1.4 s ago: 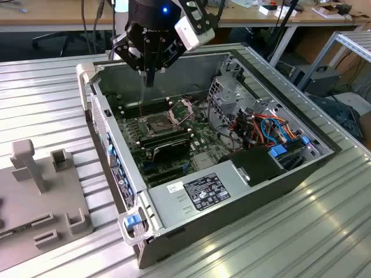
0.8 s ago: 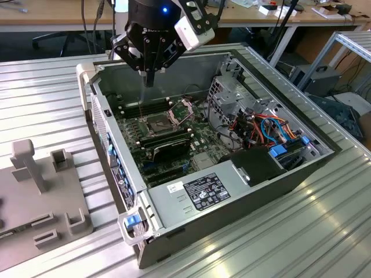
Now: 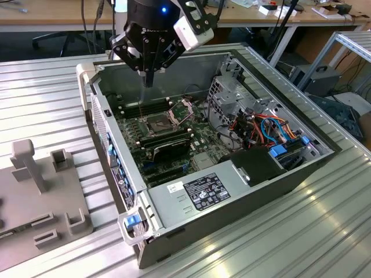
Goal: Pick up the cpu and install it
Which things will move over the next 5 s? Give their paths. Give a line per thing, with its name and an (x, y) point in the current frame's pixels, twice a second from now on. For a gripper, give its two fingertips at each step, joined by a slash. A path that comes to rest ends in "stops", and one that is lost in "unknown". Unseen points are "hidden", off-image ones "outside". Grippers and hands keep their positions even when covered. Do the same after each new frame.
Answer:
gripper: (148, 85)/(147, 85) (147, 85)/(147, 85) (147, 85)/(147, 85) (146, 85)/(145, 85) (144, 86)/(144, 86) (142, 86)/(141, 86) (137, 87)/(137, 87) (136, 87)/(136, 87) (136, 87)/(136, 87) (132, 88)/(132, 88) (125, 89)/(124, 89)

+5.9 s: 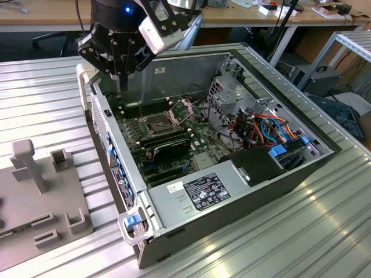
gripper: (123, 89)/(122, 89) (122, 89)/(121, 89) (121, 90)/(120, 90) (121, 90)/(120, 90) (119, 90)/(119, 90) (113, 91)/(112, 91) (108, 92)/(107, 92) (105, 92)/(105, 92) stops

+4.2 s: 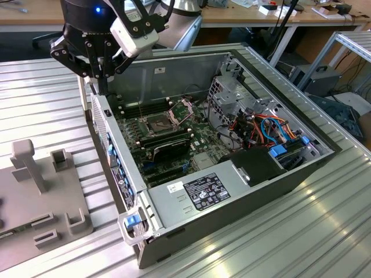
gripper: (103, 93)/(103, 93) (103, 93)/(102, 93) (102, 93)/(102, 93) (101, 93)/(101, 93) (101, 93)/(101, 93) (100, 93)/(100, 93) (99, 93)/(99, 93) (99, 93)/(98, 93) (98, 93)/(98, 93) (96, 94)/(95, 94) (92, 94)/(91, 95)

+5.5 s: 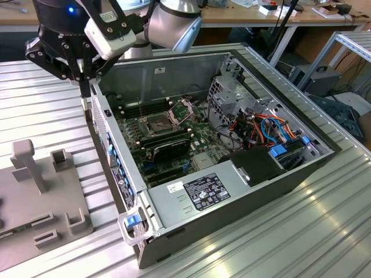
gripper: (87, 95)/(86, 95) (81, 96)/(81, 96) (77, 97)/(76, 97) (73, 98)/(73, 98) (73, 98)/(72, 98) (71, 98)/(70, 98) (70, 98)/(69, 98) (69, 98)/(69, 98) (69, 98)/(69, 98) (67, 99)/(66, 99) (61, 100)/(61, 100)

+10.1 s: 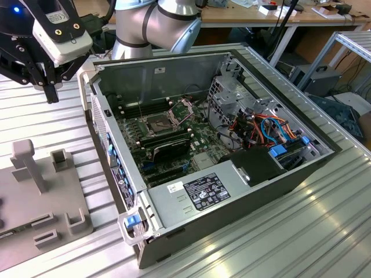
gripper: (54, 101)/(54, 101) (54, 101)/(54, 101) (54, 101)/(54, 101) (50, 102)/(49, 102) (46, 102)/(46, 102) (43, 103)/(43, 103) (41, 103)/(40, 103) (39, 103)/(39, 103) (37, 104)/(36, 104) (35, 104)/(34, 104) (32, 104)/(32, 105)

